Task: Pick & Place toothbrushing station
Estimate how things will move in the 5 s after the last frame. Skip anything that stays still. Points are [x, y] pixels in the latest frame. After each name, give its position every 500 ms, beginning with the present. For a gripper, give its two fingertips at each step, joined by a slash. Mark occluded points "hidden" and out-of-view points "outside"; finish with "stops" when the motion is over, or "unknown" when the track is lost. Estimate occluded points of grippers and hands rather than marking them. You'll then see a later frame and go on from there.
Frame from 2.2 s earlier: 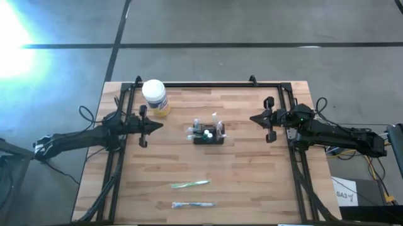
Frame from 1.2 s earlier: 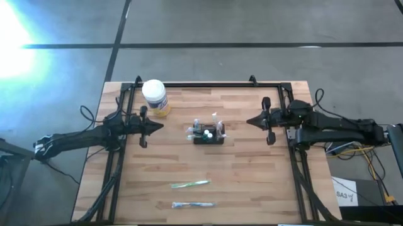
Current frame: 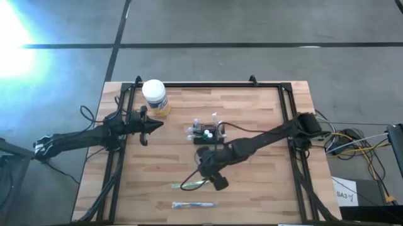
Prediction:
green wrapped toothbrush: [191, 184] [191, 184] [191, 184] [192, 185] [189, 163] [204, 146] [224, 133] [241, 122] [243, 120] [244, 119] [244, 115]
robot's left gripper: [164, 124]/[164, 124] [164, 124]/[164, 124] [164, 124]/[164, 124] [164, 124]/[164, 124] [164, 124]/[164, 124] [164, 124]/[164, 124] [164, 125]/[164, 125] [164, 125]/[164, 126] [158, 119]/[158, 120] [182, 114]/[182, 115] [212, 111]/[210, 122]
robot's right gripper: [202, 180]/[198, 172] [204, 188]/[200, 181] [205, 188]/[202, 182] [203, 183]/[203, 183] [201, 166]/[201, 166] [225, 137]/[225, 137] [237, 133]/[237, 133] [246, 127]/[246, 126] [247, 125]/[247, 125] [247, 124]/[247, 124] [247, 120]/[247, 120]

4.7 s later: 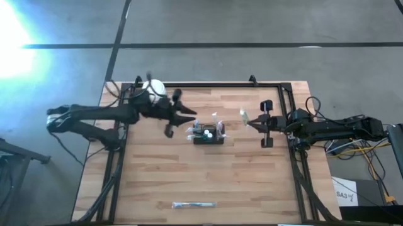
green wrapped toothbrush: [245, 118] [244, 115] [243, 114] [241, 114] [239, 114] [238, 114] [220, 122] [190, 128] [159, 134] [158, 135] [156, 136]
robot's left gripper: [196, 113]/[195, 117] [220, 111]/[218, 123] [235, 109]/[234, 120] [241, 106]/[240, 117] [241, 109]/[240, 114] [240, 114]/[239, 115] [222, 121]/[222, 122] [182, 126]/[182, 127] [163, 133]/[162, 134] [161, 136]/[161, 137] [162, 138]/[162, 138]

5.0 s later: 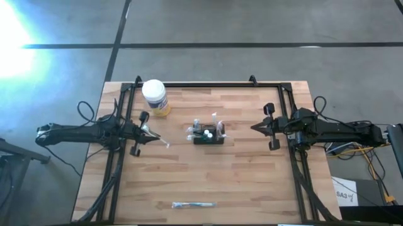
green wrapped toothbrush: [156, 136] [156, 135] [161, 133] [166, 130] [177, 133] [188, 137] [199, 134] [198, 131] [181, 136] [176, 134] [182, 133]
robot's left gripper: [162, 138]/[162, 138] [162, 136]/[162, 137] [161, 133]/[161, 134] [168, 130]/[168, 131] [179, 132]/[179, 133] [192, 137]/[192, 138] [203, 131]/[203, 132] [201, 127]/[202, 128] [184, 135]/[184, 136] [178, 131]/[178, 132] [186, 131]/[186, 132]

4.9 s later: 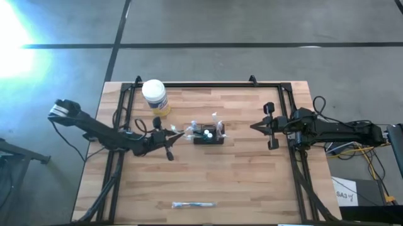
green wrapped toothbrush: [179, 133] [192, 134] [195, 136] stops
robot's left gripper: [183, 131]/[184, 132] [194, 131]/[195, 132] [200, 131]/[200, 132] [201, 133]/[202, 134] [201, 132]/[202, 133] [201, 132]/[203, 136] [198, 125]/[202, 134] [188, 126]/[191, 137] [168, 134]/[168, 135] [161, 139]/[161, 139] [159, 141]/[159, 141]

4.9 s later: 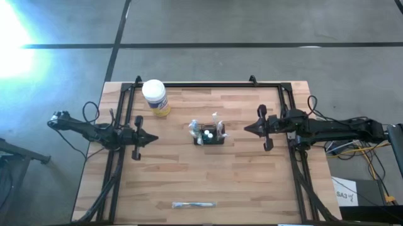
blue wrapped toothbrush: [194, 205] [194, 205] [194, 205] [194, 205] [194, 205] [194, 205] [192, 202] [190, 199] [188, 195] [203, 182] [223, 166]
robot's right gripper: [244, 129]/[244, 129] [240, 129]/[240, 129] [231, 146]/[231, 146] [208, 184]/[208, 183] [195, 203]/[196, 194] [196, 206]/[196, 197] [195, 208]/[194, 201] [194, 203]/[194, 202] [191, 196]/[191, 196] [195, 181]/[195, 181] [222, 166]/[222, 165]

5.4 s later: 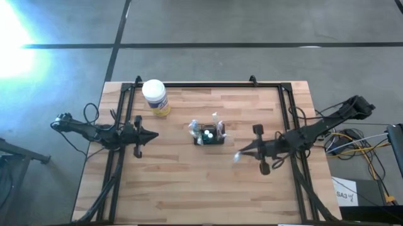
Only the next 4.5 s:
blue wrapped toothbrush: [239, 154] [247, 146] [251, 139] [251, 132] [245, 126] [233, 119] [219, 116] [218, 118] [218, 121] [219, 127]
robot's right gripper: [239, 154]/[239, 154] [248, 144]/[248, 144] [248, 139]/[248, 139] [249, 133]/[249, 133] [246, 121]/[246, 121] [229, 113]/[229, 113] [219, 115]/[219, 115] [218, 118]/[218, 118] [218, 120]/[218, 120] [218, 123]/[218, 120]

